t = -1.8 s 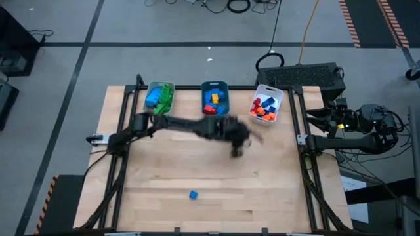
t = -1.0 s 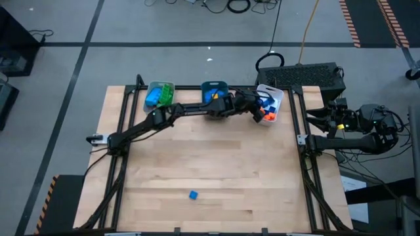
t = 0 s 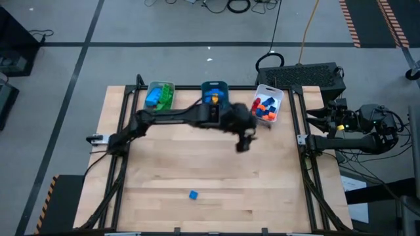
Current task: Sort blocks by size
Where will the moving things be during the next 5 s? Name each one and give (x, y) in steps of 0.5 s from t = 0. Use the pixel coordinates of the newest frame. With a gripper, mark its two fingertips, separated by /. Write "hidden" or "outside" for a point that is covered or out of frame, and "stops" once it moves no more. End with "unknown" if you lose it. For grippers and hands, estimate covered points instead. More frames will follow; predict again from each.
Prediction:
robot's left gripper: (257, 122)/(259, 136) (211, 170)/(210, 182) (195, 191)/(192, 202) (198, 190)/(195, 201) (196, 188)/(195, 199) (188, 185)/(192, 195) (182, 177)/(187, 187) (182, 182)/(186, 192) (181, 184)/(184, 194) (184, 185)/(187, 193) (210, 161)/(212, 165)

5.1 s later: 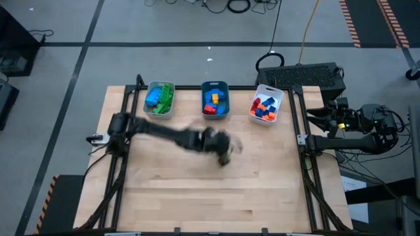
robot's left gripper: (224, 147)/(225, 150) (254, 102)/(256, 105) (261, 103)/(263, 106) (262, 100)/(270, 109) (203, 48)/(212, 60) (135, 82)/(145, 90) (157, 123)/(164, 129) (144, 123)/(146, 129) (148, 146)/(148, 149) (154, 145)/(154, 148) (158, 145)/(157, 149)
robot's right gripper: (306, 117)/(306, 111) (306, 117)/(306, 111) (306, 117)/(306, 111) (305, 117)/(306, 111) (325, 116)/(323, 107) (323, 120)/(322, 111) (298, 127)/(297, 117) (300, 121)/(300, 111) (299, 121)/(299, 112) (300, 120)/(300, 110) (292, 123)/(292, 114)

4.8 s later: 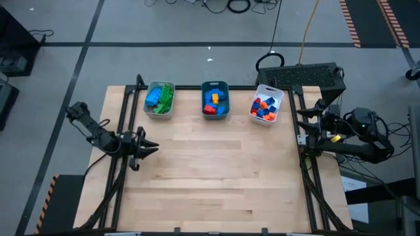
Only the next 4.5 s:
robot's left gripper: (160, 147)/(159, 150) (160, 152)/(158, 156) (161, 157)/(159, 160) (160, 160)/(158, 164) (154, 170)/(151, 173) stops
robot's right gripper: (296, 121)/(296, 111) (279, 131)/(277, 122) (265, 141)/(263, 133) (263, 138)/(262, 131) stops

